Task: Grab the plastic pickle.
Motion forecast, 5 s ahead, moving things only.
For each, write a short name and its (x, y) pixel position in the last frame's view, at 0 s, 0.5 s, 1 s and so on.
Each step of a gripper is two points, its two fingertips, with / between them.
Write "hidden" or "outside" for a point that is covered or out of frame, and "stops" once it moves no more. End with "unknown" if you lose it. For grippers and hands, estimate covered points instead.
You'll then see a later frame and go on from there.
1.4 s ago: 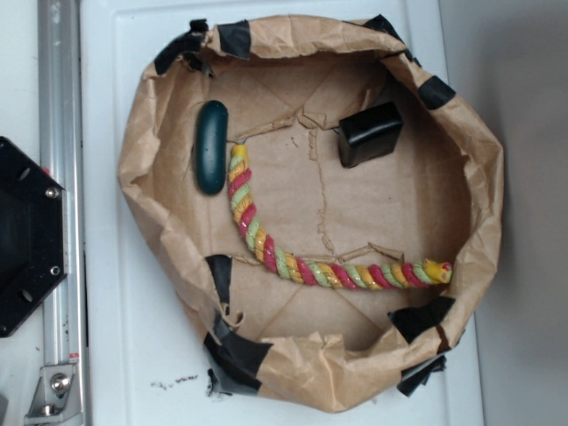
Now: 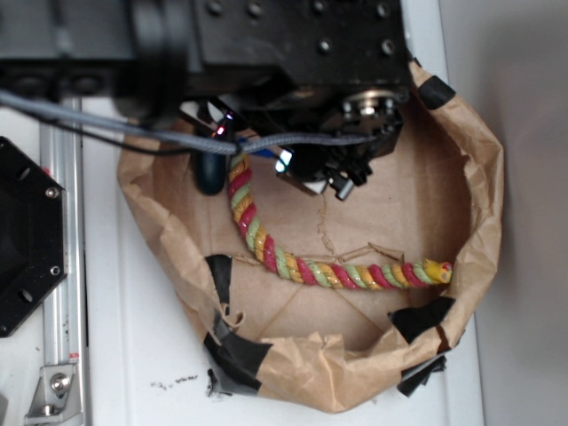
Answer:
dark green plastic pickle: (211, 147) (211, 147) (211, 147) (211, 147) (211, 147) (212, 148) (214, 151) (223, 152) (232, 154) hidden hidden
black robot gripper: (288, 169)/(241, 106) (280, 162)/(235, 102) (270, 159)/(225, 102) (258, 162)/(212, 108) (246, 164)/(199, 115) (237, 167)/(193, 121) (234, 170)/(198, 131) (242, 168)/(211, 135) (249, 171)/(224, 138) (286, 206)/(266, 169) (342, 262)/(328, 217)

